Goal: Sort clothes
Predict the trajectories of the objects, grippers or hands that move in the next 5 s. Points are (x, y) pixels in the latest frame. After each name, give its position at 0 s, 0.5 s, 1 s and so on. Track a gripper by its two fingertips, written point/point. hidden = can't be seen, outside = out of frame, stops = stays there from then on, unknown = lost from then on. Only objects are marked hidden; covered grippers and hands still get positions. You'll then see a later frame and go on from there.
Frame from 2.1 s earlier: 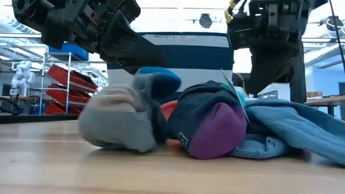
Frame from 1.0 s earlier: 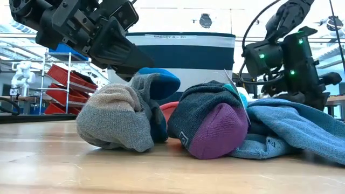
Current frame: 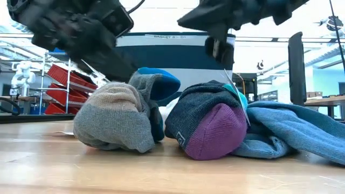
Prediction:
red socks with tag: (118, 108) (105, 120) (105, 120) (105, 120) (106, 87) (97, 7) hidden hidden hidden hidden (143, 0)
left gripper: (129, 82)/(138, 73) (100, 97)/(119, 86) (82, 112)/(105, 100) (91, 119)/(103, 113) (107, 86)/(113, 83) outside outside outside outside outside outside
right gripper: (177, 23)/(222, 65) (185, 11)/(227, 46) (183, 19)/(227, 47) (182, 18)/(225, 43) (181, 18)/(224, 41) outside outside outside outside outside outside

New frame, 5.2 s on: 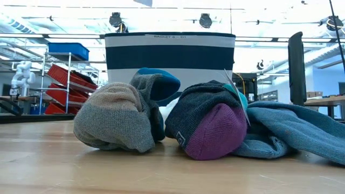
red socks with tag: (143, 0) (166, 8) (187, 26) hidden hidden hidden hidden hidden hidden hidden hidden
white socks: (177, 114) (177, 114) (177, 114) (177, 114) (177, 114) (177, 114) (177, 114) (176, 116) (176, 117) (173, 113) (162, 99)
left gripper: outside outside (119, 9)/(120, 6) outside outside outside (124, 50)/(141, 49) (136, 82)/(152, 79) (149, 115)/(163, 110) (150, 110)/(156, 108) (137, 86)/(142, 84)
right gripper: outside (187, 0)/(190, 2) (191, 13)/(195, 15) (195, 34)/(200, 36) (192, 42)/(210, 47) outside (186, 0)/(210, 5) stops

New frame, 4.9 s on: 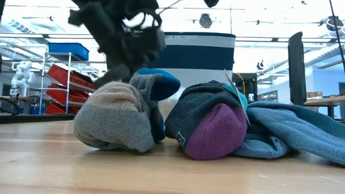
white socks: (167, 106) (142, 73) (137, 35) (155, 7) (169, 2) (174, 3) (173, 4) (174, 4) (173, 4) (173, 4) (177, 15)
left gripper: (141, 95)/(147, 93) (120, 52)/(123, 49) (108, 32)/(112, 29) outside outside outside outside outside outside outside outside
right gripper: (185, 0)/(210, 8) outside outside (172, 0)/(195, 7) (172, 0)/(195, 5) (172, 0)/(194, 2) (172, 0)/(193, 2) outside outside outside outside

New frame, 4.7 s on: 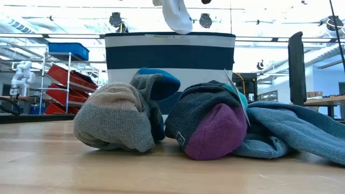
white socks: (172, 4) (180, 22) (188, 39) (191, 46) (191, 46) (191, 47) hidden hidden hidden hidden hidden
right gripper: outside outside (189, 33)/(193, 36) (188, 33)/(192, 35) (187, 33)/(191, 35) (187, 33)/(196, 37) (184, 32)/(208, 40) (183, 31)/(213, 41) (184, 32)/(209, 40) (186, 33)/(199, 38) (188, 33)/(192, 36)

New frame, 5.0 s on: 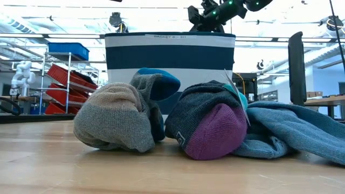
left gripper: (120, 2)/(122, 0) (120, 2)/(122, 0) (120, 2)/(122, 0) (115, 4)/(123, 3) (110, 7)/(124, 6) (106, 14)/(127, 14) (107, 36)/(135, 43) (116, 66)/(138, 67) (126, 89)/(143, 86) (135, 88)/(146, 84) (136, 89)/(142, 86)
right gripper: (188, 33)/(192, 36) (177, 25)/(213, 37) (163, 4)/(202, 23) outside outside outside outside outside outside outside outside

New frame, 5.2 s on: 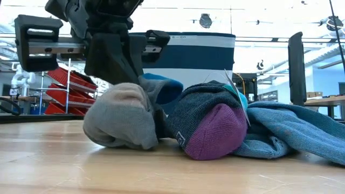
gray and blue sock bundle: (132, 113) (134, 78) (128, 1) hidden hidden hidden hidden hidden hidden hidden hidden
left gripper: (137, 89)/(142, 86) (131, 60)/(135, 56) outside outside outside outside outside outside outside outside outside

